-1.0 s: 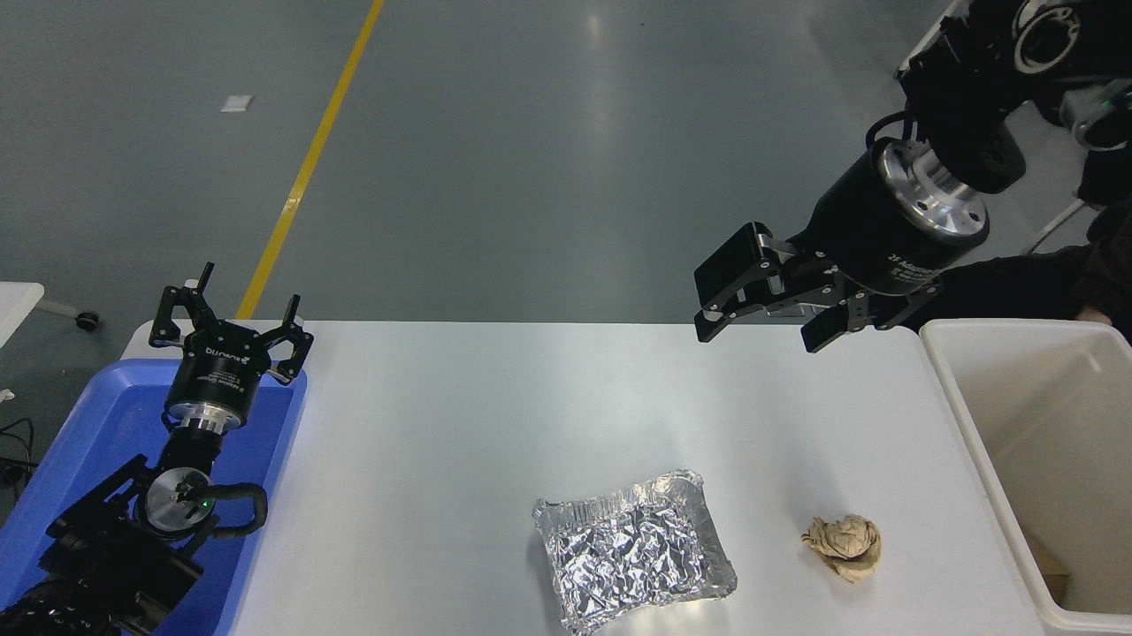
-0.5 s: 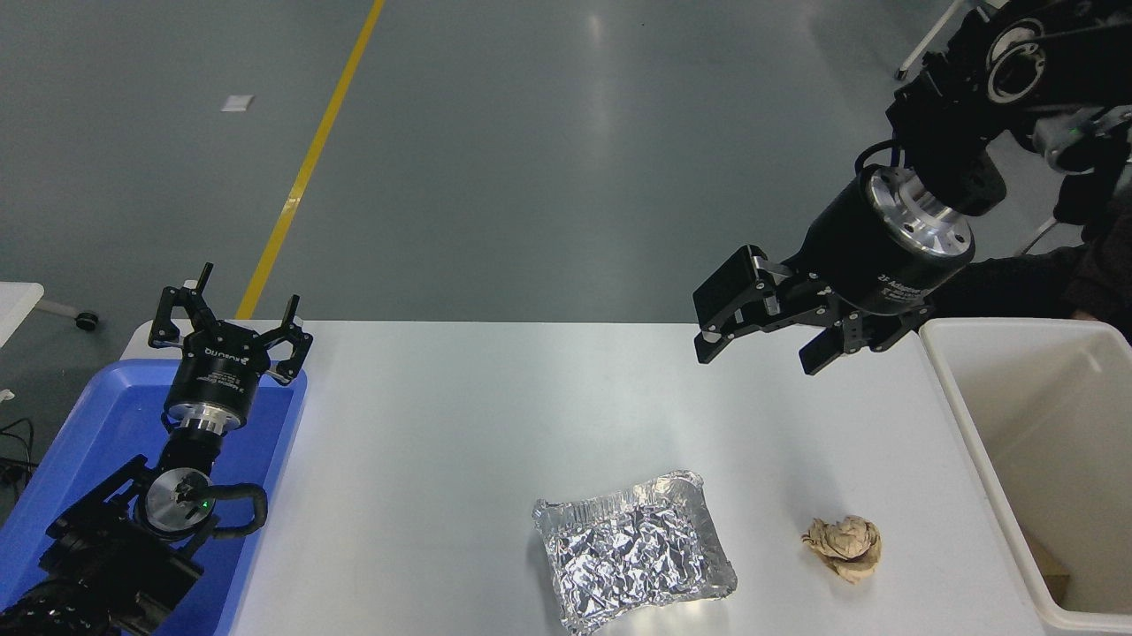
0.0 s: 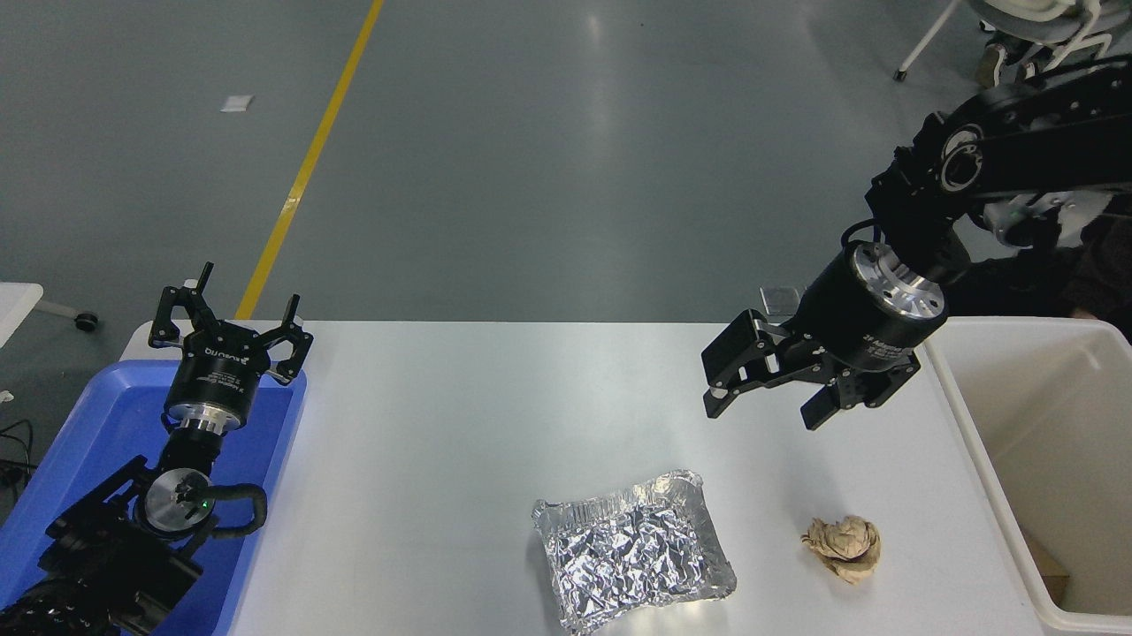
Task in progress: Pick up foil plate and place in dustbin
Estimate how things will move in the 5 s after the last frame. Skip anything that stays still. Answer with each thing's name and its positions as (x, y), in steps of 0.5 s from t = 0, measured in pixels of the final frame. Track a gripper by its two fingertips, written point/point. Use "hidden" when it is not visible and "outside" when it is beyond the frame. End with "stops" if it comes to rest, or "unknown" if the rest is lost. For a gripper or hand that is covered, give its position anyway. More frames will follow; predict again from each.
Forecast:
crinkled aluminium foil plate: (633, 549) (633, 549) (633, 549) (633, 549) (634, 546) (648, 511) (701, 413) (755, 332) (877, 279) (1036, 291) (1094, 363)
robot's right gripper: (719, 422)/(808, 432) (703, 475)/(777, 479) (685, 522)/(752, 526) (699, 536)/(726, 537) (709, 526)/(709, 526) (713, 508)/(713, 508) (791, 387)/(791, 387) (838, 305)/(838, 305) (1005, 240)/(1005, 240) outside outside

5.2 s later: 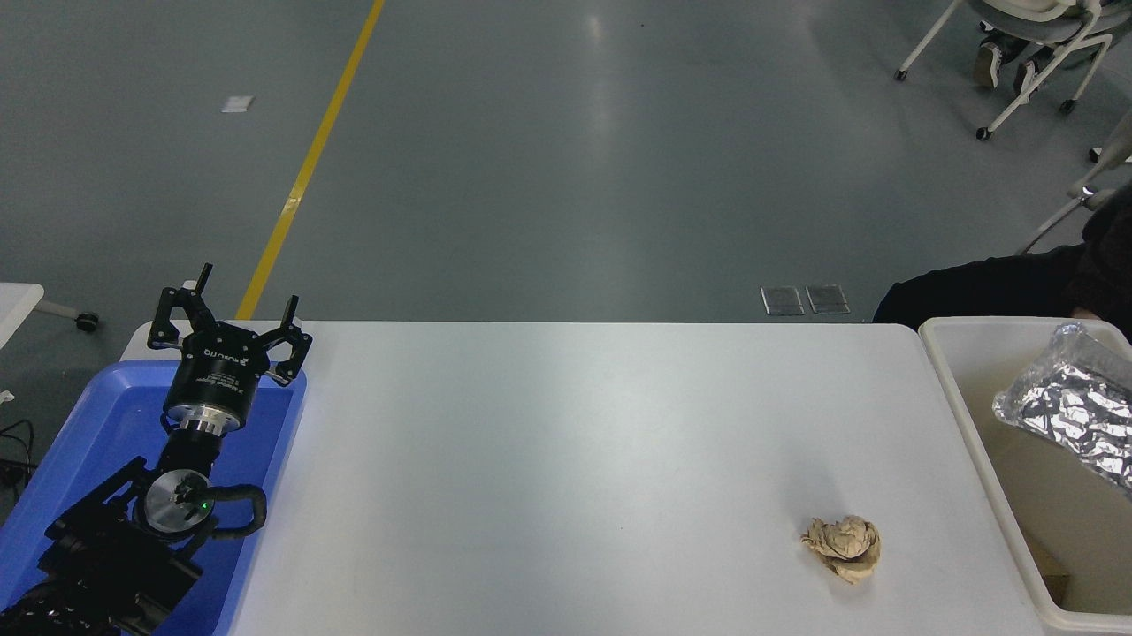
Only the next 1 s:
robot's right gripper: outside outside (1014, 330)/(1090, 368)

